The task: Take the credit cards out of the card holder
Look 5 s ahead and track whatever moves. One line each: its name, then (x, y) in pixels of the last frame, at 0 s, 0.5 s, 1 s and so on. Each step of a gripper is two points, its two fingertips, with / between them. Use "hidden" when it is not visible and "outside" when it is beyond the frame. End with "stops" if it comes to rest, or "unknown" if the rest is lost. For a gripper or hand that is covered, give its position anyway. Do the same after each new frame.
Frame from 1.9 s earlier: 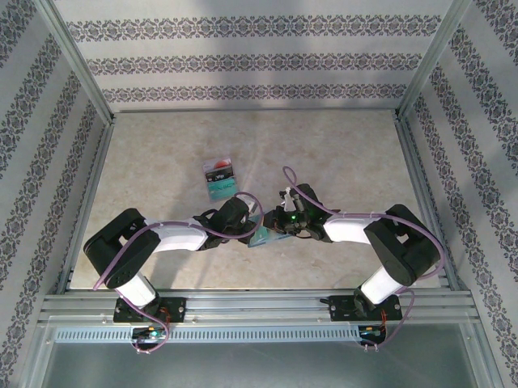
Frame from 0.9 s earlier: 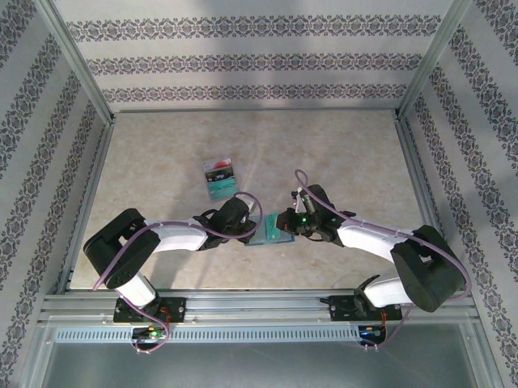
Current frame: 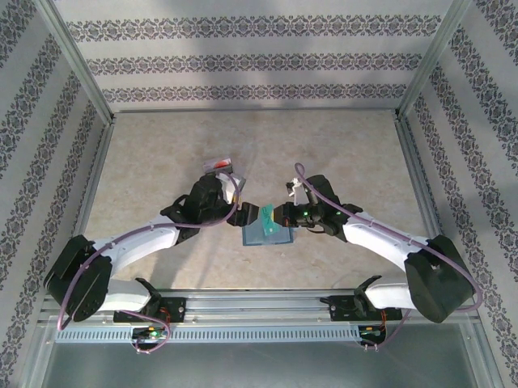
teal credit card: (269, 220) (262, 221) (261, 223) (259, 212) (256, 201) (254, 192) (255, 188) (255, 199) (256, 209) (256, 219) (256, 220)
robot's left gripper: (241, 201)/(258, 209) (248, 199)/(256, 210) (253, 215)/(255, 219) (254, 218)/(254, 218) (247, 203)/(247, 203) (245, 193)/(245, 193) (245, 191)/(245, 191) (242, 181)/(248, 192) (250, 181)/(254, 197) (252, 211)/(251, 222) (251, 220)/(251, 220)
robot's right gripper: (272, 216)/(272, 216) (265, 217)/(265, 217) (264, 220)/(265, 220) (264, 217)/(268, 214) (274, 206)/(282, 199) (264, 202)/(271, 197) (257, 196)/(258, 194) (261, 200)/(262, 200) (263, 214)/(263, 214) (259, 223)/(259, 223) (259, 228)/(262, 219)

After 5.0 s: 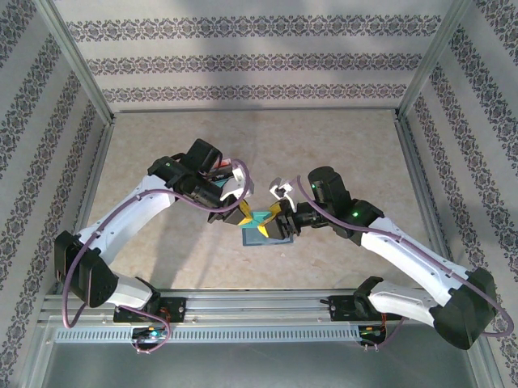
teal credit card: (256, 220) (244, 196) (228, 177) (224, 179) (223, 183) stops
robot's left gripper: (251, 220)/(251, 220) (239, 198)/(239, 198) (224, 178)/(224, 178) (221, 178)/(221, 178) (219, 182)/(219, 182) (218, 181)/(219, 184) (216, 168)/(220, 177) (198, 168)/(222, 184) (167, 174)/(197, 177) (163, 177)/(194, 178) (164, 177)/(194, 178)
robot's right gripper: (259, 228)/(262, 219) (263, 215)/(278, 200) (271, 199)/(292, 193) (276, 193)/(298, 191) (277, 192)/(300, 190) (278, 192)/(299, 190) (272, 203)/(291, 201) (257, 220)/(275, 216) (247, 230)/(266, 224) (246, 233)/(266, 227) (247, 234)/(264, 229)

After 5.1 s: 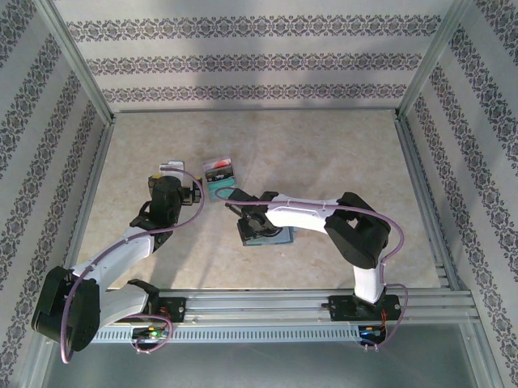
robot's left gripper: (164, 177)/(195, 179) (161, 175)/(193, 176) (157, 176)/(188, 176) (156, 175)/(188, 175) (184, 182)/(210, 187) (216, 207)/(235, 215) (218, 216)/(236, 222) (221, 217)/(240, 224) (225, 217)/(245, 228) stops
robot's right gripper: (248, 234)/(263, 230) (254, 232)/(260, 230) (260, 226)/(271, 223) (274, 223)/(285, 221) (292, 226)/(300, 226) (290, 217)/(297, 217) (265, 224)/(271, 225) (258, 229)/(264, 230) stops

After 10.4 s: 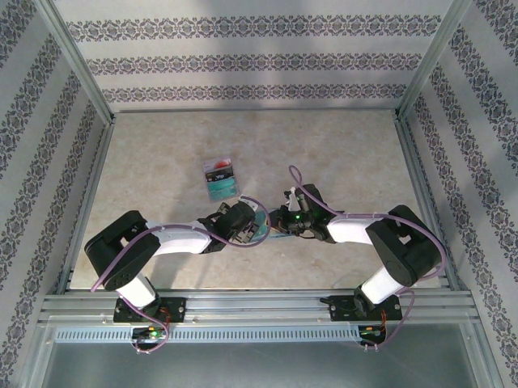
teal credit card: (258, 225) (260, 224) (262, 222) (264, 220) (267, 218) (271, 216) (264, 221) (262, 221) (262, 201) (260, 195) (255, 187)
robot's left gripper: (231, 210)/(251, 224) (231, 210)/(250, 224) (232, 210)/(251, 224) (231, 210)/(250, 223) (230, 207)/(251, 221) (234, 190)/(255, 203) (252, 191)/(261, 210) (249, 196)/(256, 210) (247, 200)/(254, 206) (256, 195)/(257, 198) (257, 193)/(257, 193)
robot's right gripper: (265, 222)/(266, 223) (266, 219)/(269, 221) (263, 224)/(265, 225) (269, 220)/(270, 221) (280, 219)/(280, 219) (278, 216)/(278, 216) (269, 223)/(269, 223) (268, 224)/(268, 224) (268, 204)/(268, 204) (264, 197)/(264, 197) (264, 199)/(270, 194)

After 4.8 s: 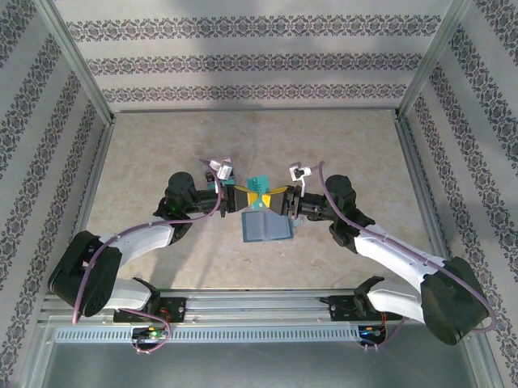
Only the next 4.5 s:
teal credit card: (259, 192) (250, 178) (235, 185) (228, 183) (222, 181) stops
robot's left gripper: (258, 196)/(258, 196) (248, 182)/(248, 182) (234, 186)/(234, 186) (221, 179)/(221, 179) (214, 178)/(214, 178) (216, 180)/(216, 180) (217, 182)/(217, 182) (217, 185)/(217, 185) (218, 180)/(219, 185) (217, 172)/(219, 180)
robot's right gripper: (263, 197)/(265, 195) (270, 199)/(281, 193) (281, 194)/(300, 191) (292, 193)/(313, 194) (296, 194)/(318, 197) (298, 193)/(320, 197) (300, 193)/(321, 196) (302, 192)/(324, 195) (304, 194)/(325, 197) (305, 194)/(327, 197)

